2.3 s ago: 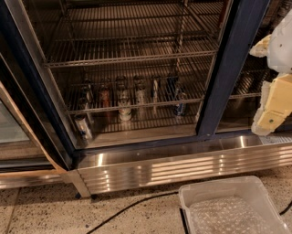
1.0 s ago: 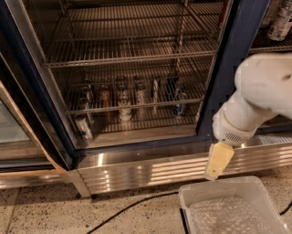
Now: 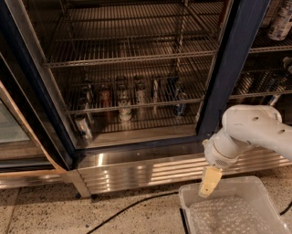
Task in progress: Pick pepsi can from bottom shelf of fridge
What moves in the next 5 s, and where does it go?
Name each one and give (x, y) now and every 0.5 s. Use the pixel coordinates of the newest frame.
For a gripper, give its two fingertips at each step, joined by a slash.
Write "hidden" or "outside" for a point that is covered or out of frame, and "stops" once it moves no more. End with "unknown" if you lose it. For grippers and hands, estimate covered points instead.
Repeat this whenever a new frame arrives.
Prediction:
robot gripper: (203, 196)/(203, 142) (199, 192)/(202, 140) (196, 188)/(200, 138) (192, 178)/(199, 131) (189, 171)/(197, 127) (188, 172)/(196, 126) (180, 168)/(194, 127) (171, 161)/(192, 127) (167, 156)/(192, 126) (163, 151)/(192, 125) (158, 145)/(189, 122)

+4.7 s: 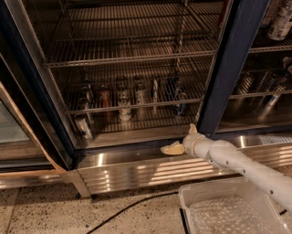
robot gripper: (162, 149)/(192, 124) (156, 143)/(188, 121) (150, 136)/(184, 118) (146, 130)/(182, 116) (143, 126)/(182, 115) (145, 125)/(184, 115) (149, 126)/(188, 117) (148, 122)/(186, 114) (149, 118)/(187, 111) (153, 115)/(190, 108) (155, 113)/(192, 106)

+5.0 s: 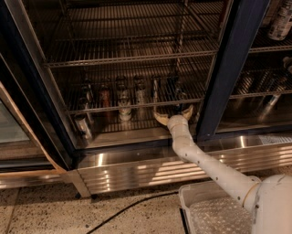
robot gripper: (155, 113)/(192, 106) (157, 111)/(193, 105) (160, 109)/(194, 104) (162, 108)/(194, 103) (164, 106)/(194, 101) (166, 105)/(193, 101) (169, 104)/(192, 101) (172, 103)/(188, 101) stops

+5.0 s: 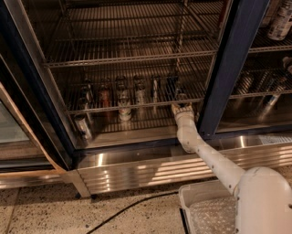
blue Pepsi can: (181, 106) (182, 105) (182, 105) (179, 111) (179, 117) (180, 121) (177, 122) (175, 121) (174, 123) (173, 127) (173, 130)
robot gripper: (173, 104)/(188, 101) (174, 104)/(190, 101) (173, 104)/(190, 101) (171, 107)/(187, 105) (171, 113)/(188, 110) (172, 118)/(189, 114) (170, 118)/(187, 114) (167, 118)/(184, 114) (165, 121)/(182, 115) (164, 125)/(182, 118) (162, 130)/(181, 120)

